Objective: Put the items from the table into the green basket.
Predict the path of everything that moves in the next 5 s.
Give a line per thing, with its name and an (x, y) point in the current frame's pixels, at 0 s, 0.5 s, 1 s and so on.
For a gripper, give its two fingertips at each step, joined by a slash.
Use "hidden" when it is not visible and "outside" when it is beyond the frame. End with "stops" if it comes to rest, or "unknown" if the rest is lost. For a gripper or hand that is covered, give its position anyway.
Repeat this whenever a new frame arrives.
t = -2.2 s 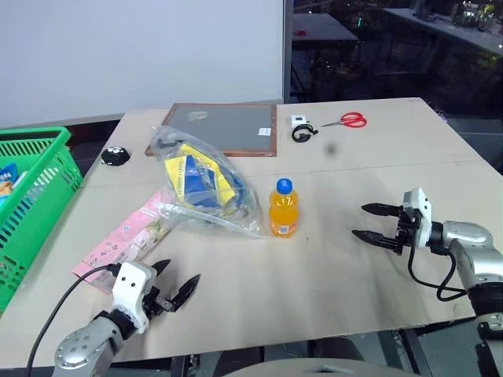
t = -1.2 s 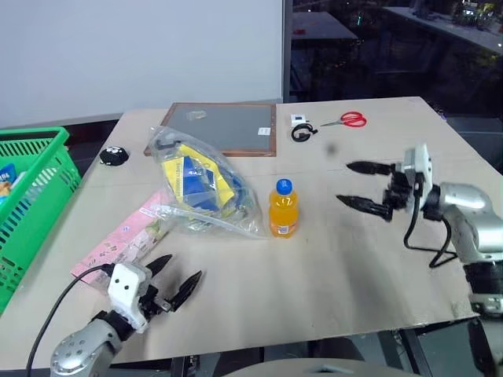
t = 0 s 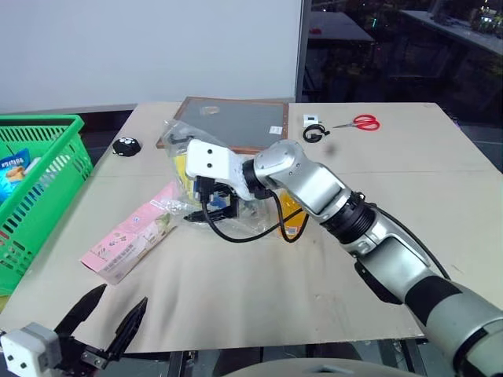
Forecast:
clear plastic bag with yellow and blue contents: (215, 180) (214, 180) (206, 169) (213, 124) (277, 79) (375, 68) (445, 106) (465, 150) (474, 164) (482, 178) (484, 181)
orange juice bottle with blue cap: (292, 210) (292, 210) (292, 210) (289, 210) (286, 210) (272, 212) (251, 214) (247, 214) (254, 212) (261, 210) (263, 210)
long pink box: (140, 229) (138, 229) (137, 228) (136, 226) (134, 228) (118, 239) (94, 257) (90, 262) (100, 255) (110, 249) (112, 247)
left gripper: (107, 284)/(147, 297) (97, 280)/(138, 295) (93, 267)/(134, 282) (95, 226)/(137, 242) (129, 181)/(165, 201) (178, 152)/(202, 177) (204, 151)/(218, 177) (206, 163)/(219, 191) (225, 183)/(240, 213) (243, 204)/(260, 235) (251, 204)/(271, 231)
right gripper: (189, 191)/(183, 218) (187, 196)/(185, 208) (168, 159)/(166, 166) (195, 62)/(193, 67) outside outside (468, 11)/(464, 19) outside outside (384, 207)/(374, 237) (380, 205)/(373, 237)

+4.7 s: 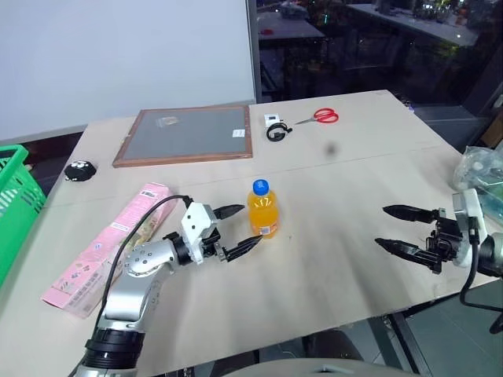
clear plastic bag with yellow and blue contents: (484, 181) (484, 181) (484, 181) (484, 177) (498, 173) hidden hidden hidden (496, 174) stops
orange juice bottle with blue cap: (263, 210) (263, 210) (258, 203) (126, 82) hidden hidden hidden hidden hidden hidden hidden
long pink box: (112, 247) (112, 247) (112, 247) (108, 248) (127, 234) (129, 233) (130, 232) (130, 232) (124, 236) (125, 238) (114, 234)
left gripper: (244, 206)/(263, 235) (256, 203)/(277, 229) (255, 201)/(273, 217) (123, 99)/(151, 100) outside outside outside (50, 190)/(80, 190) (126, 221)/(148, 233) (128, 225)/(148, 237) (130, 231)/(141, 234)
right gripper: (382, 208)/(374, 240) (379, 203)/(373, 235) (378, 196)/(373, 229) (344, 141)/(346, 181) (316, 137)/(317, 174) (320, 135)/(323, 172) (323, 134)/(329, 172) (326, 137)/(330, 174) (329, 140)/(331, 176) stops

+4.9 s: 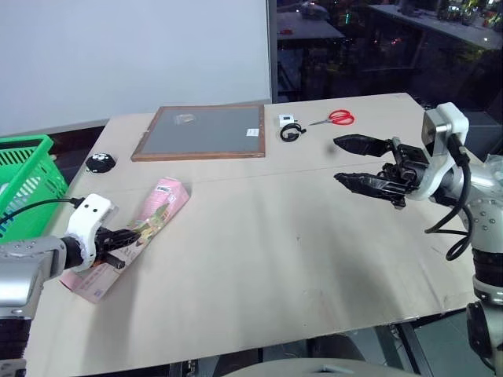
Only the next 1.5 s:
long pink box: (123, 240) (77, 211) (31, 183) (5, 173)

